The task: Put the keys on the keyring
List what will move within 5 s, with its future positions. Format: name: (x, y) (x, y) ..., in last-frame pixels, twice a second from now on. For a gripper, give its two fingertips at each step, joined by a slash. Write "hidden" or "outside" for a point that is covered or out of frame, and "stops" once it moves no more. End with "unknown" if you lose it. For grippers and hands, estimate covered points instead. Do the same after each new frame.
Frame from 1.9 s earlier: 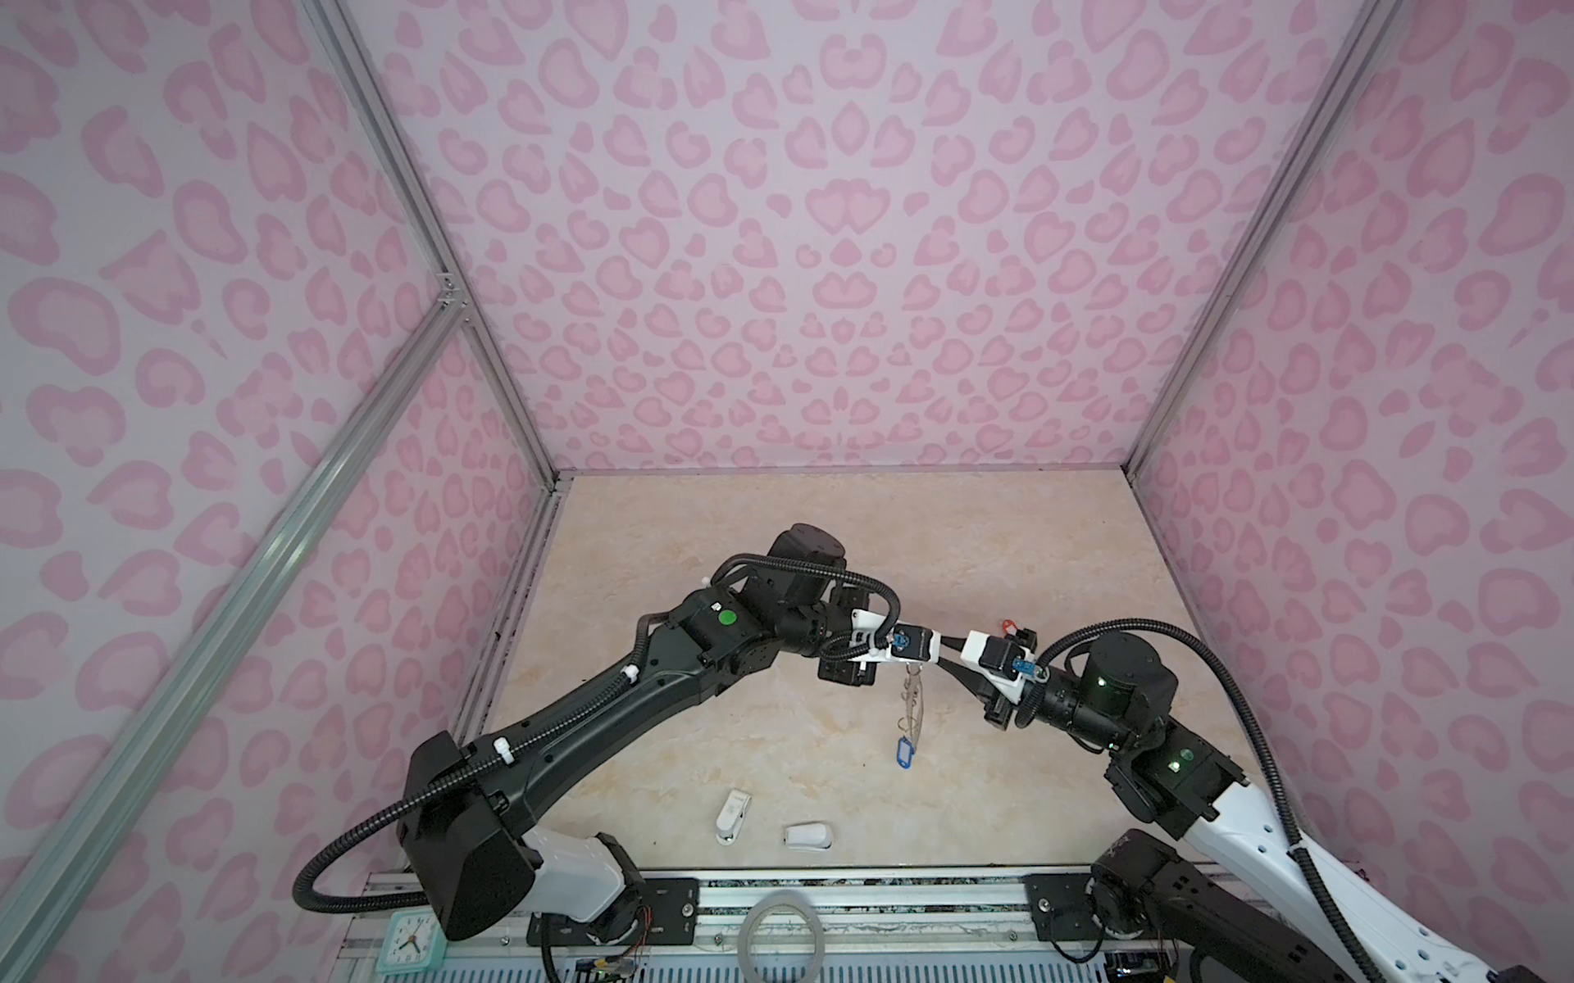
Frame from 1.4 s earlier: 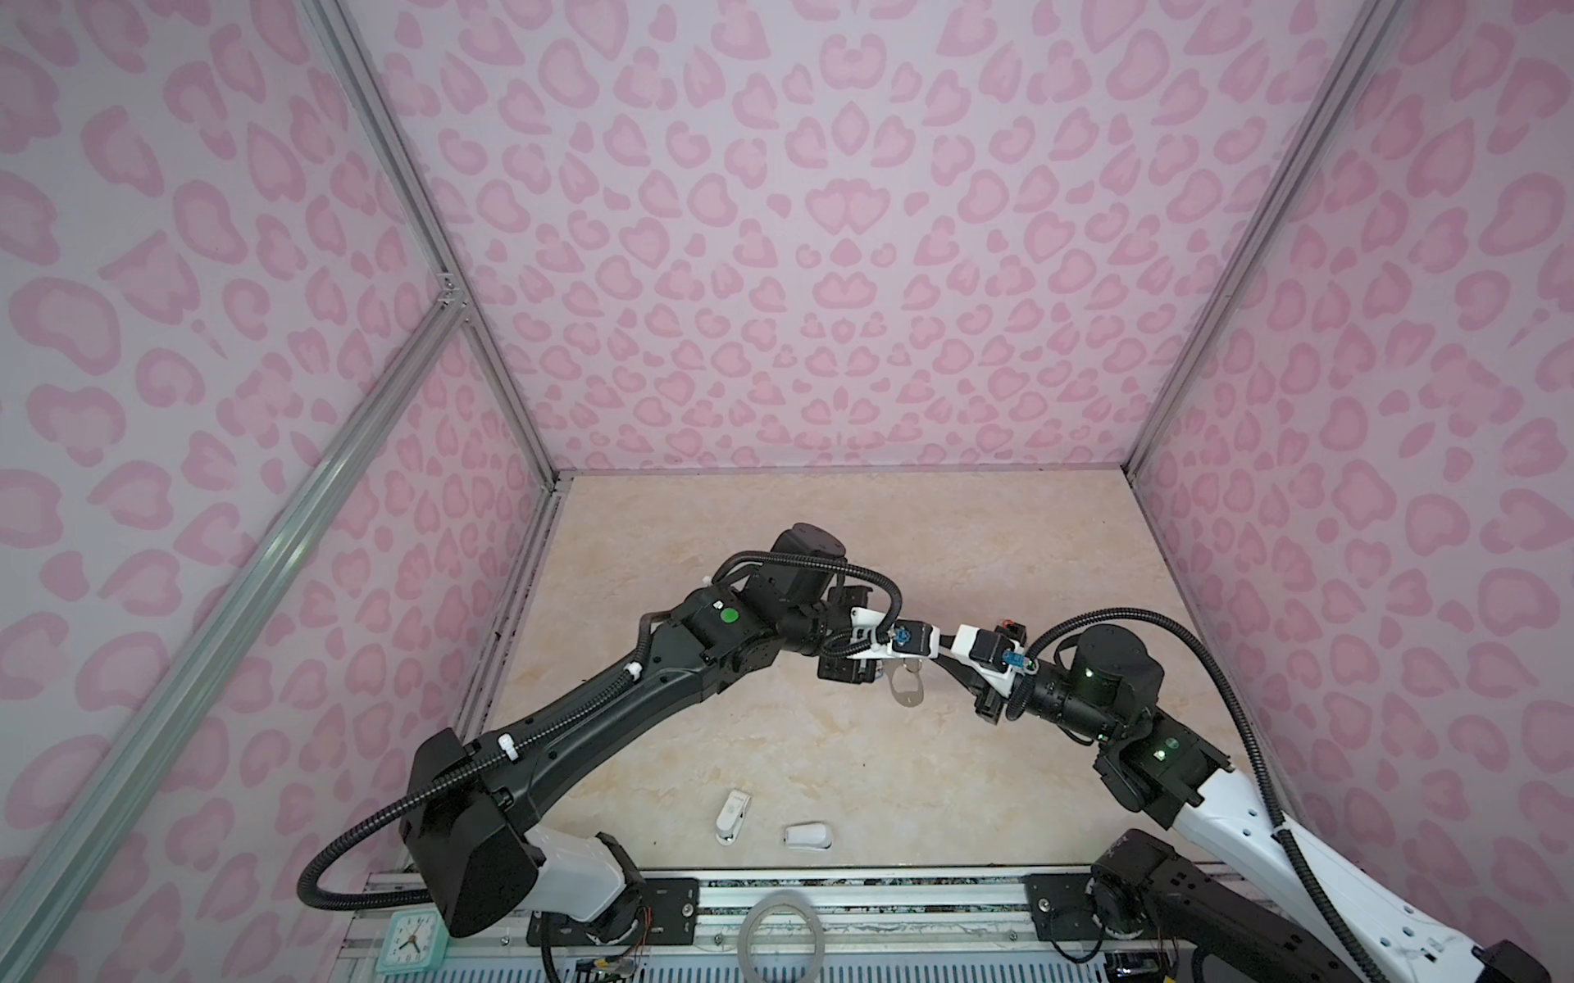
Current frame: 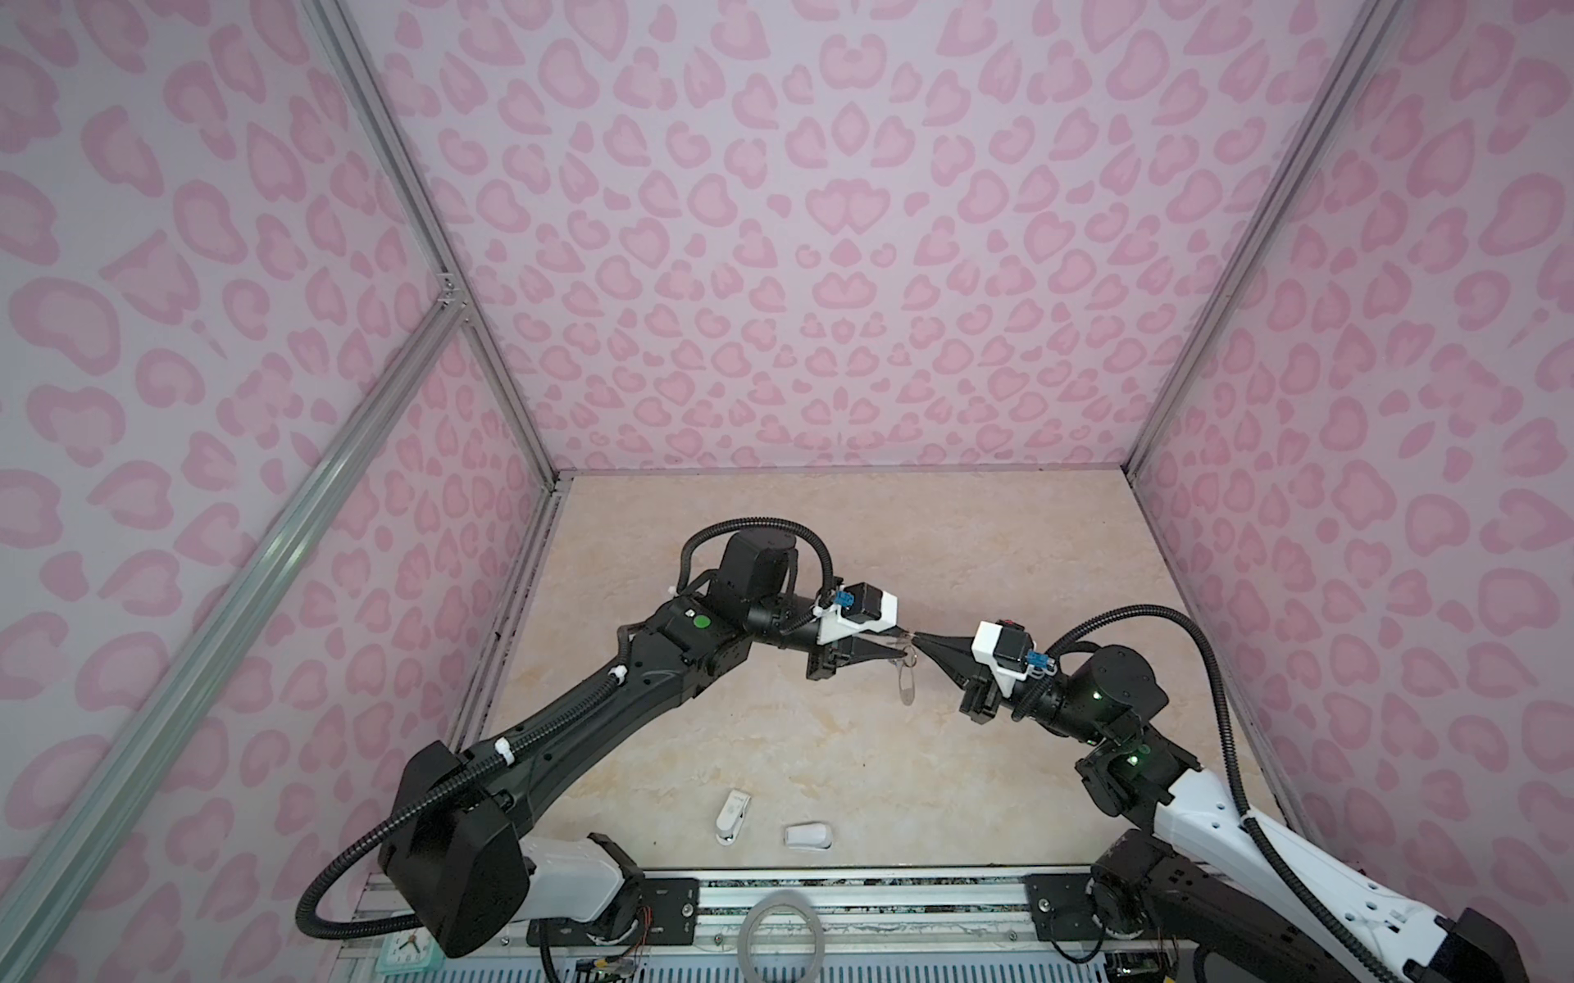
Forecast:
key with blue tag: (900, 646) (900, 654) (900, 718) (900, 713) (901, 699) (891, 717) (895, 711) (893, 687) (891, 712) (880, 711) (877, 717)

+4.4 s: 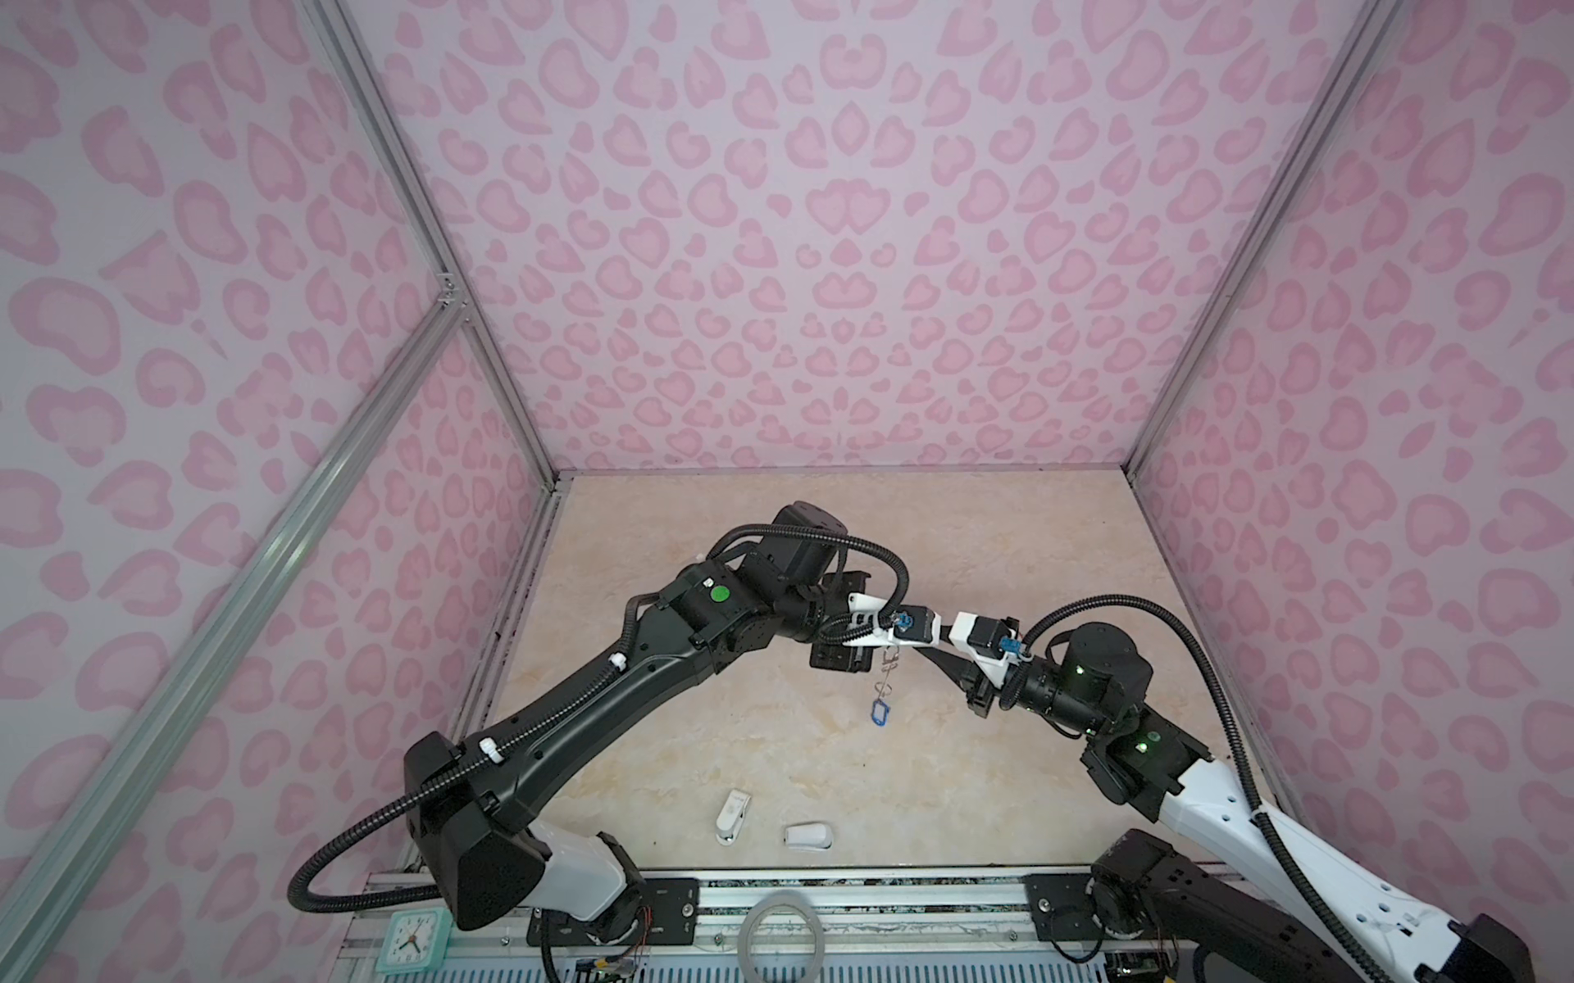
metal keyring plate: (888, 666) (893, 677) (895, 668) (895, 657) (895, 659) (899, 682) (903, 665) (905, 661) (903, 676) (910, 669) (923, 673)
key with blue tag: (880, 710) (877, 717) (889, 701) (888, 681) (888, 683) (884, 715) (900, 699) (899, 690) (895, 710) (901, 699) (910, 697)

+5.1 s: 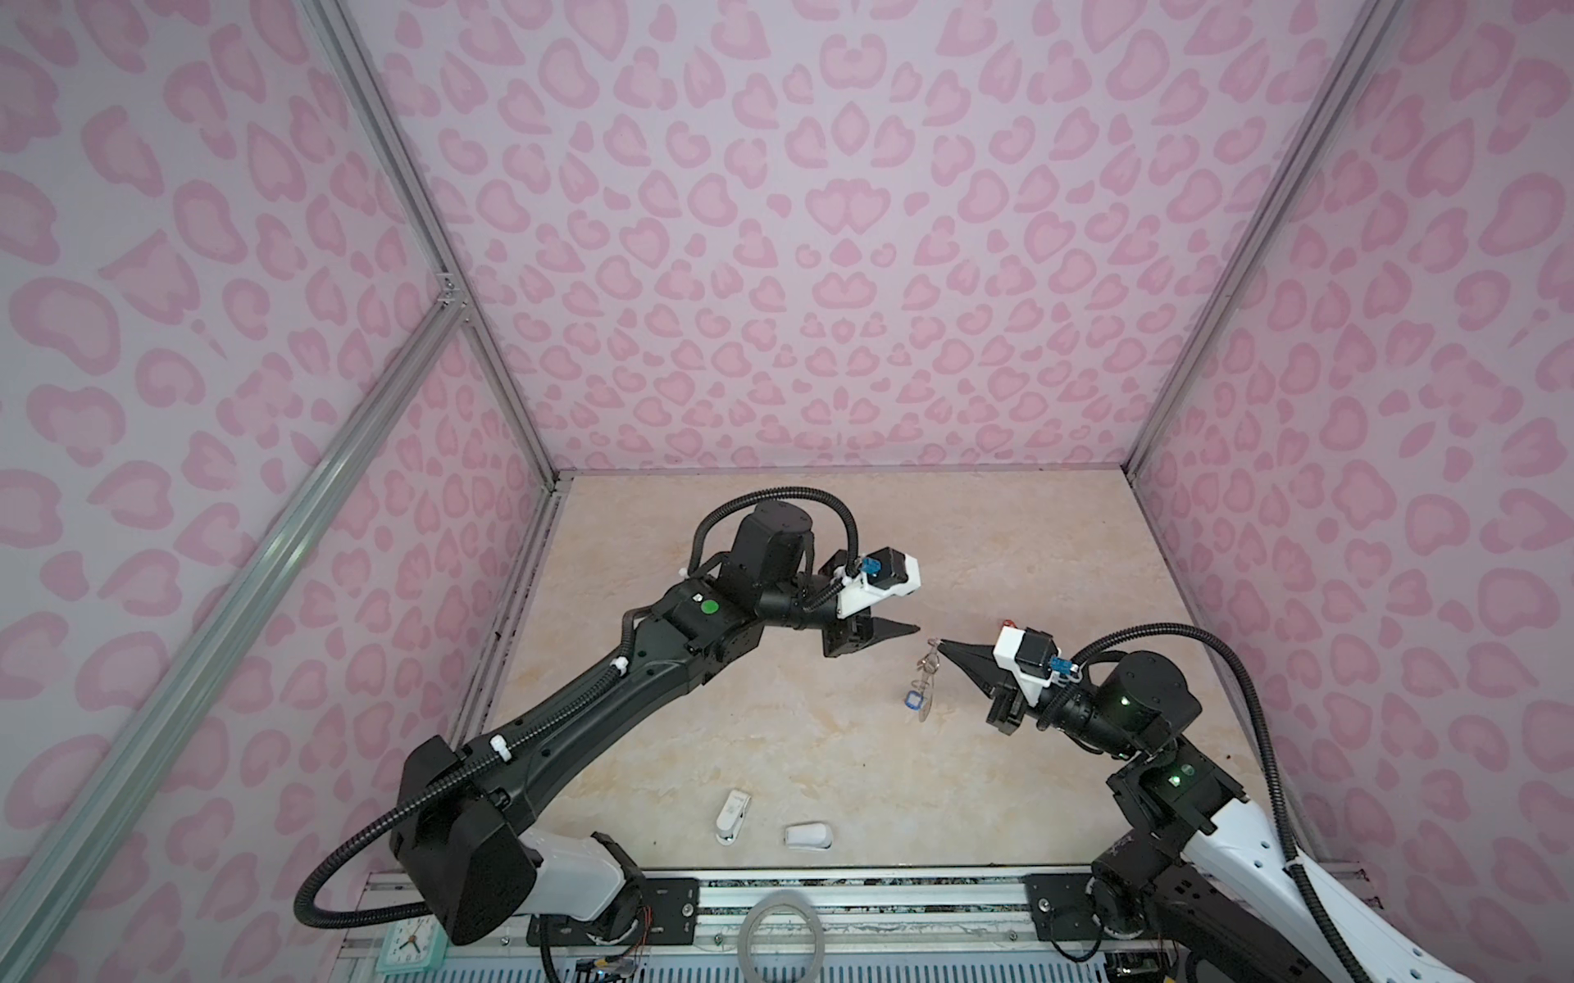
metal keyring plate: (927, 678) (996, 639) (1097, 644) (1103, 641) (1102, 637) (1079, 630) (1066, 641) (1047, 639) (1053, 635) (1049, 638) (1042, 646)
key with blue tag: (912, 700) (969, 671) (1094, 703) (1077, 695) (1077, 689) (1068, 677) (1074, 685) (1038, 684) (1040, 677) (1041, 684) (1029, 687)
key with red tag: (1013, 639) (1013, 639) (1013, 639) hidden hidden hidden (971, 673) (971, 673) hidden hidden (927, 673)
robot's left gripper: (910, 590)/(916, 626) (914, 531)/(933, 553) (976, 574)/(995, 591) (1009, 600)/(1029, 620) (1017, 612)/(1035, 631) (1013, 618)/(1031, 635) (920, 637)/(935, 650) (909, 640)/(927, 659) (981, 647)/(998, 667) (964, 658)/(979, 676) (860, 674)/(878, 692)
robot's right gripper: (941, 644)/(941, 644) (1018, 613)/(1019, 612) (1128, 604)/(1130, 604) (1158, 603)/(1159, 603) (1145, 602)/(1146, 602) (1116, 598)/(1117, 597) (1088, 603)/(1089, 603) (1066, 606)/(1067, 605) (1092, 603)/(1093, 603) (1083, 605)/(1084, 605) (1072, 617)/(1072, 616)

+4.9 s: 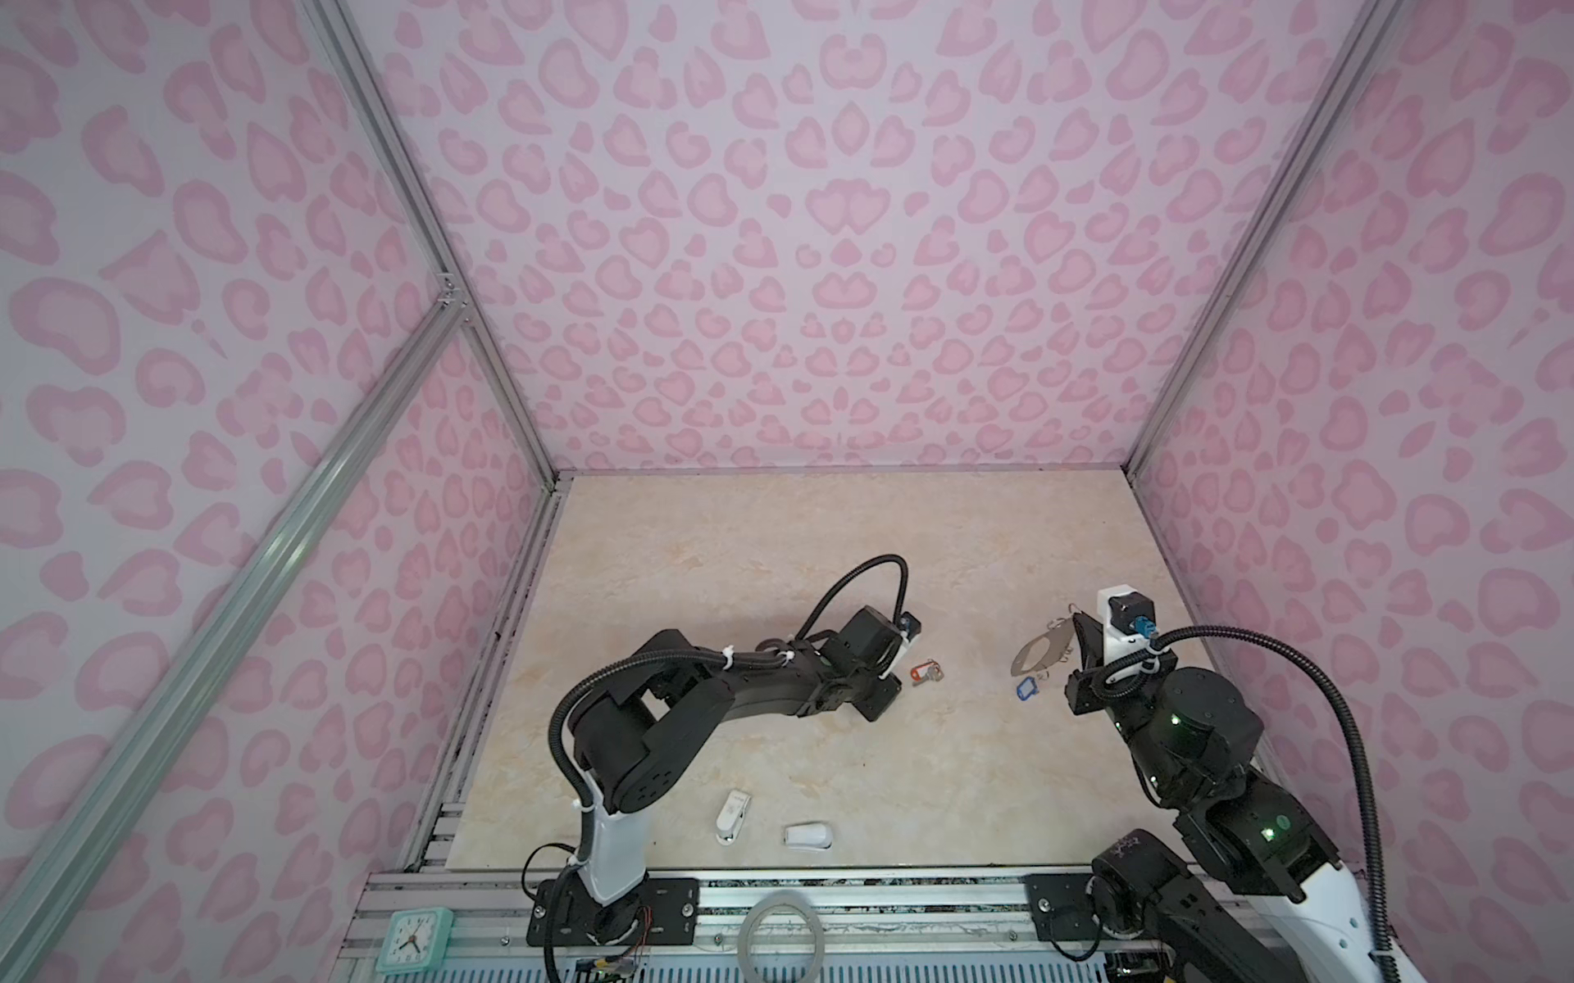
key with red tag: (927, 673) (927, 673) (927, 673) (927, 673) hidden (895, 695) (851, 715) stops
robot's left gripper: (875, 673)/(891, 689) (902, 647)/(918, 658) (928, 659)/(941, 663) (936, 668)/(948, 671) (925, 674)/(938, 678) (863, 694)/(877, 699) (837, 674)/(851, 684) (842, 685)/(855, 695) (847, 695)/(857, 702) stops

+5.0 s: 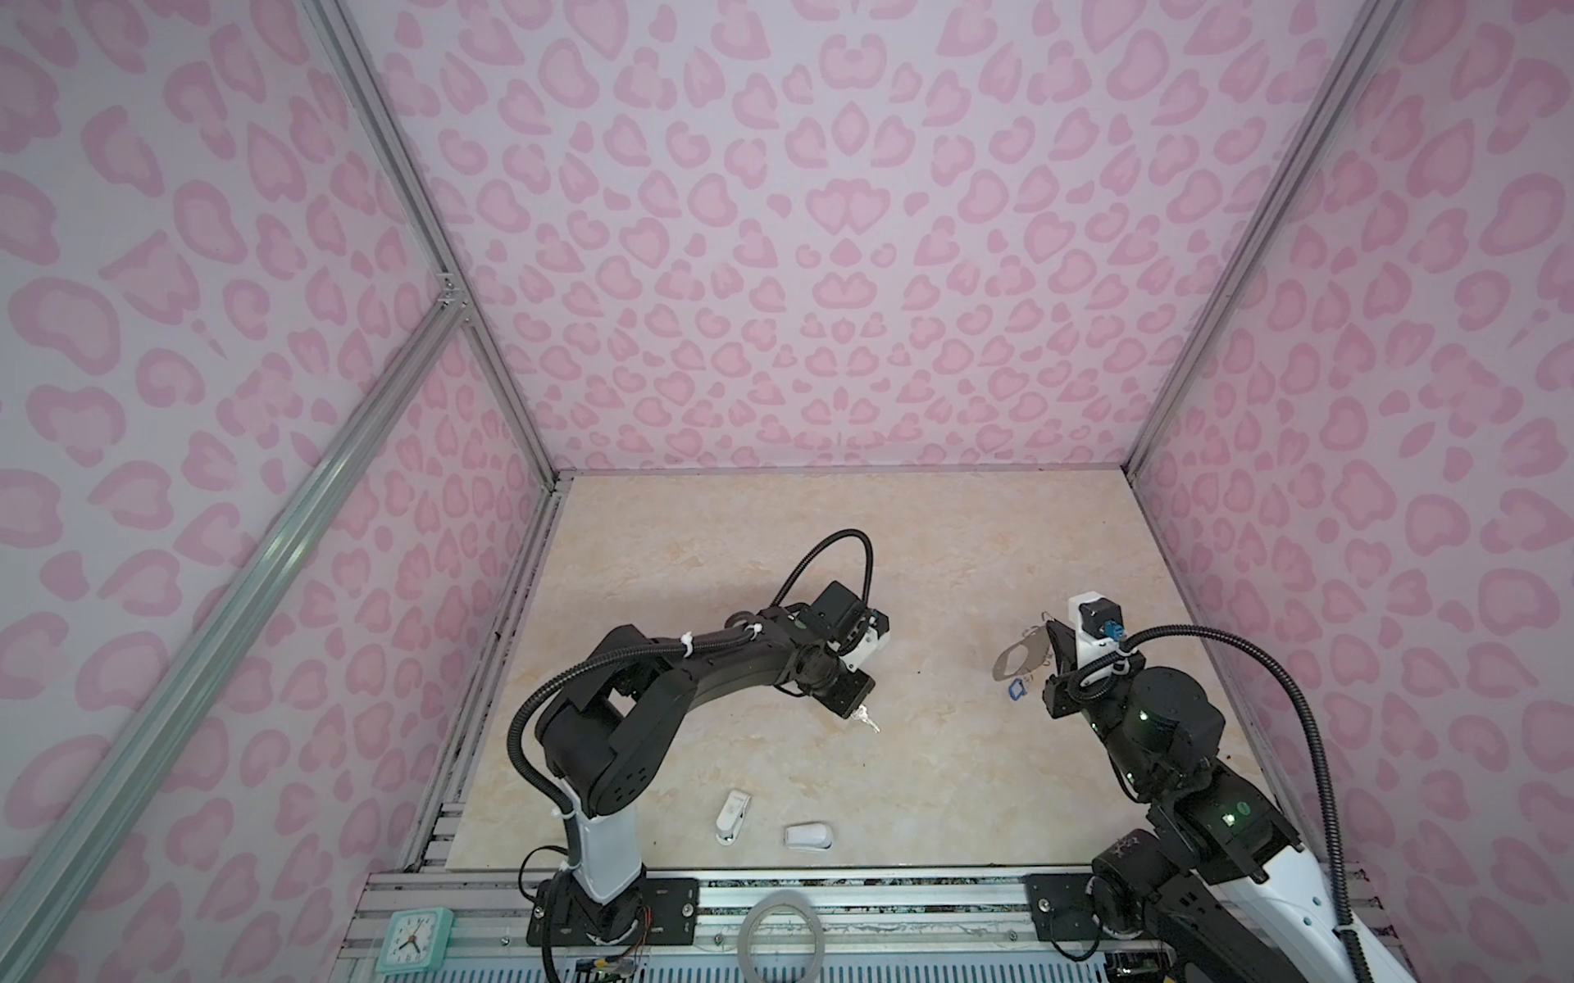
metal keyring plate: (1023, 651) (981, 655) (957, 663) (932, 672) stops
key with blue tag: (1016, 688) (979, 692) (945, 700) (924, 711) (909, 694) (920, 700) (915, 705) (912, 691) (921, 691) (928, 695) (925, 704)
key with red tag: (861, 713) (876, 654) (879, 638) (899, 643) (915, 648) stops
robot's left gripper: (858, 700)/(858, 700) (877, 637)/(877, 637) (882, 622)/(882, 622) (900, 633)/(901, 633) (919, 637)/(919, 637) stops
robot's right gripper: (1048, 624)/(1049, 624) (995, 629)/(996, 628) (970, 632)/(970, 631) (942, 638)/(942, 637) (934, 638)/(935, 637) (931, 638)/(932, 638) (933, 639)/(934, 638) (935, 639)/(935, 638) stops

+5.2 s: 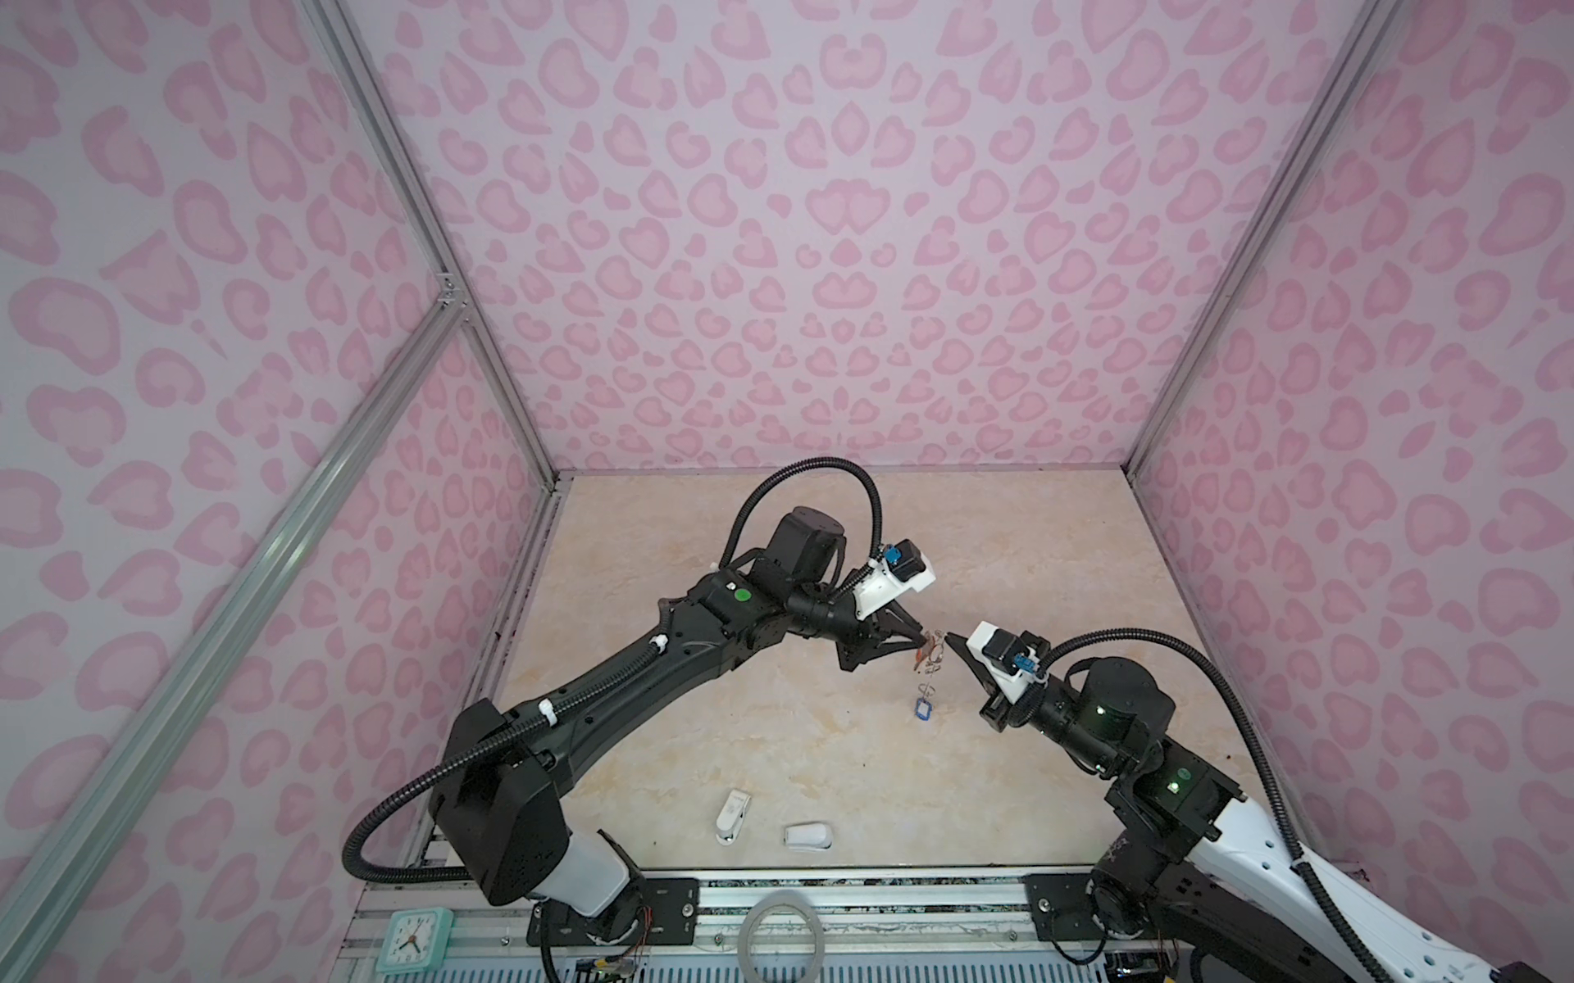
robot's right gripper: (948, 637)/(948, 637) (936, 642)/(937, 641) stops

